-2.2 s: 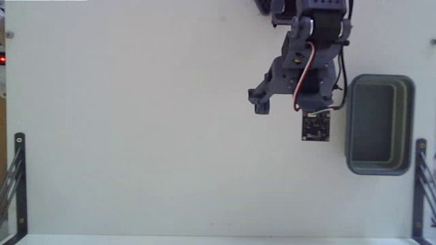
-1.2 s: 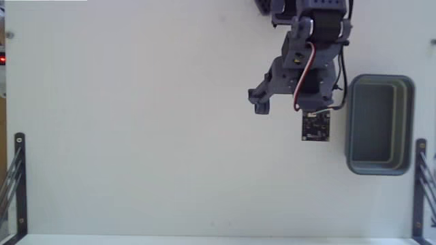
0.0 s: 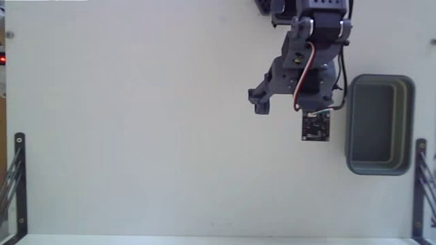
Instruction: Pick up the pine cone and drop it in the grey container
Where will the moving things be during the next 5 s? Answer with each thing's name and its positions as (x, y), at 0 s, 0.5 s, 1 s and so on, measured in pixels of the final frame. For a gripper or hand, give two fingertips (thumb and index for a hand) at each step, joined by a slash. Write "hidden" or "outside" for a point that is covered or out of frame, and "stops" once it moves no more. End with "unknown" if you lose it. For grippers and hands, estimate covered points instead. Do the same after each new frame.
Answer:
brown pine cone: hidden hidden hidden hidden (177, 137) (178, 149) stops
human hand: outside outside outside outside (176, 150)/(161, 151) (176, 40)/(163, 44) outside outside outside outside outside

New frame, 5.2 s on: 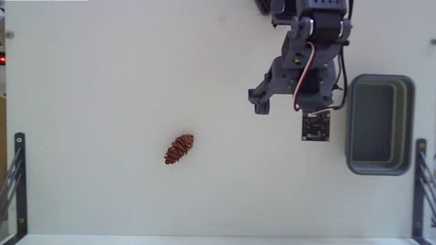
gripper: (295, 103)/(294, 47) (295, 103)/(293, 47) (295, 103)/(294, 47) (295, 103)/(294, 47) (295, 103)/(294, 47) (295, 103)/(294, 47) (295, 103)/(294, 47) (295, 103)/(294, 47) (287, 102)/(290, 47) (267, 99)/(280, 46) (244, 90)/(269, 43)

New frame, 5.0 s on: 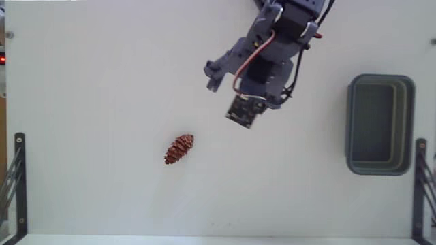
gripper: (244, 90)/(269, 43) (226, 79)/(260, 38) (233, 84)/(263, 40) (233, 84)/(263, 40) (223, 98)/(255, 53) (208, 121)/(240, 75) (193, 145)/(225, 99) (180, 164)/(212, 118) (178, 169)/(209, 123) stops

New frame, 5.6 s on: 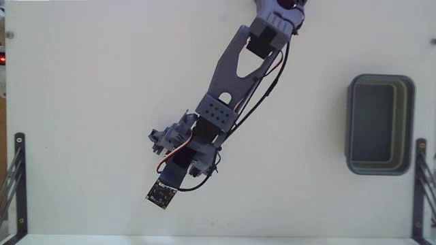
gripper: (179, 166)/(209, 123) (179, 166)/(207, 125) (179, 167)/(206, 128) (179, 167)/(204, 130) (179, 167)/(203, 132) (179, 167)/(201, 135) (179, 167)/(200, 137) (179, 168)/(198, 140) (179, 168)/(196, 143) (179, 168)/(195, 145) (179, 168)/(193, 147)

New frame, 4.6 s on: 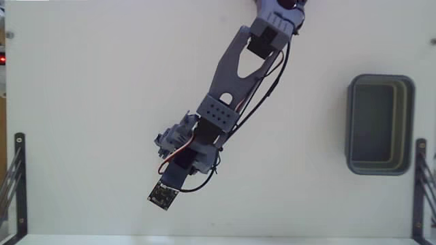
gripper: (179, 168)/(194, 146) (179, 168)/(192, 148) (179, 168)/(191, 151) (179, 168)/(189, 153) (178, 168)/(188, 154) (178, 168)/(186, 156) stops

